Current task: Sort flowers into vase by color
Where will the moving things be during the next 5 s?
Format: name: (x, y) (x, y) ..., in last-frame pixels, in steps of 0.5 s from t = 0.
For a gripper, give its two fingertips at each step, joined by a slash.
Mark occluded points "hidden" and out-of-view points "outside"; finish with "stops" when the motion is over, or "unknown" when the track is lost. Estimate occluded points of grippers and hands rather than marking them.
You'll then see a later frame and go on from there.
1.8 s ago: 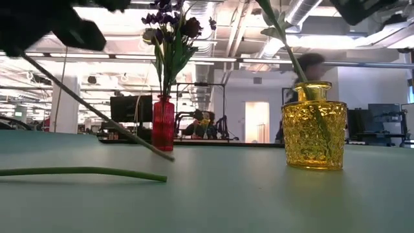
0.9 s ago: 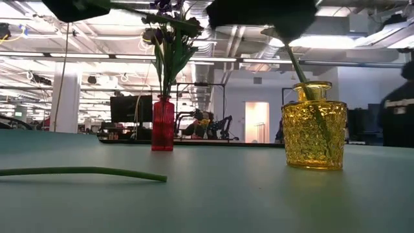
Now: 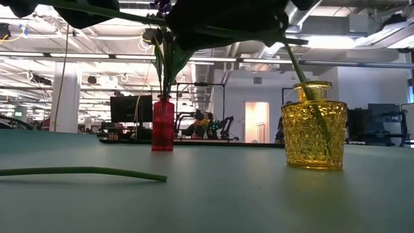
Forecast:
flower with thin green stem: (162, 22) (168, 25) (194, 36) hidden hidden hidden hidden hidden hidden (245, 29) (286, 19)
robot's left gripper: (14, 8)/(13, 7) (16, 6)/(15, 5) outside outside outside outside outside outside outside outside outside
robot's right gripper: (172, 27)/(183, 47) (179, 41)/(182, 46) (204, 60)/(204, 61) outside outside outside outside outside outside outside (382, 6)/(371, 22)

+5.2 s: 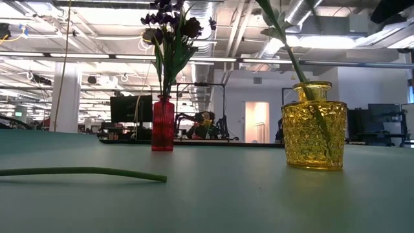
flower with thin green stem: (314, 13) hidden (296, 4) (294, 7) (293, 11) (292, 11) (293, 6) (293, 3) (291, 6) (310, 12) (310, 30)
robot's right gripper: (384, 8)/(372, 24) (385, 7)/(371, 23) outside/(376, 16) outside/(381, 14) outside/(375, 16) outside outside outside outside outside outside

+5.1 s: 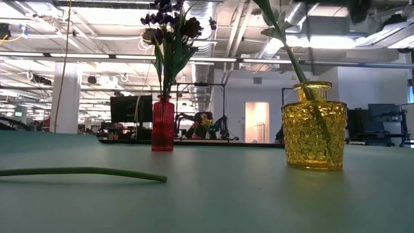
flower with thin green stem: (309, 34) (307, 38) (305, 48) (307, 56) (298, 60) (294, 61) stops
flower with thick curved green stem: (83, 171) (83, 171) (83, 171) (83, 171) (83, 171) (83, 171) (83, 169) (85, 162) (87, 155) (123, 82) (130, 54)
robot's left gripper: outside outside outside outside outside (82, 18)/outside outside outside outside outside (4, 37)/(1, 34)
robot's right gripper: outside outside (289, 17)/(289, 18) (284, 37)/(285, 40) (295, 35)/(295, 50) outside/(324, 18) outside outside/(386, 2) outside/(385, 22) outside outside

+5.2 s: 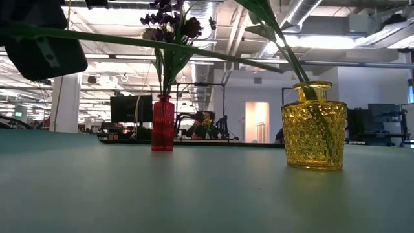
flower with thick curved green stem: (133, 41) (135, 35) (139, 31) (142, 26) hidden hidden hidden hidden hidden hidden (219, 26)
robot's right gripper: outside (152, 33)/(155, 28) (162, 31)/(162, 28) (169, 39)/(169, 36) (171, 34)/(171, 34) (194, 41)/(193, 41) outside outside outside outside outside

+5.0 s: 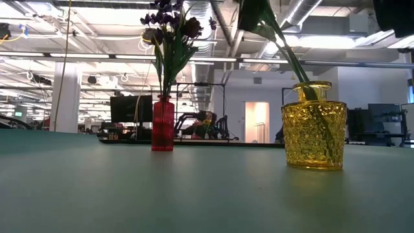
flower with thick curved green stem: (222, 23) (173, 65) (164, 71) (160, 76) (155, 78) (168, 66) (245, 41) (329, 37) (320, 41) (313, 47) (311, 56)
robot's right gripper: outside outside outside outside outside/(133, 1) outside outside outside outside outside (294, 25)/(294, 26)

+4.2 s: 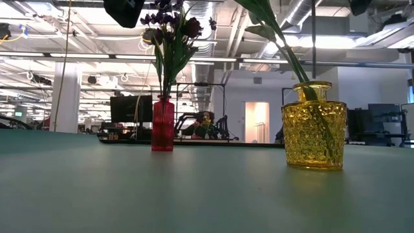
flower with thick curved green stem: (314, 41) (312, 51) (310, 60) (311, 64) (304, 65) (298, 66) stops
robot's left gripper: outside outside outside outside outside outside outside (170, 5)/outside (163, 45)/(157, 35) (128, 33)/(120, 20) (117, 39)/(108, 29)
robot's right gripper: outside (297, 11)/(297, 12) (290, 33)/(290, 34) (290, 37)/(291, 39) (291, 34)/(292, 37) (300, 14)/(299, 34) (317, 15)/(312, 33) (307, 56)/(308, 61) (309, 83)/(309, 84) (311, 85)/(311, 85) (314, 87)/(314, 87)

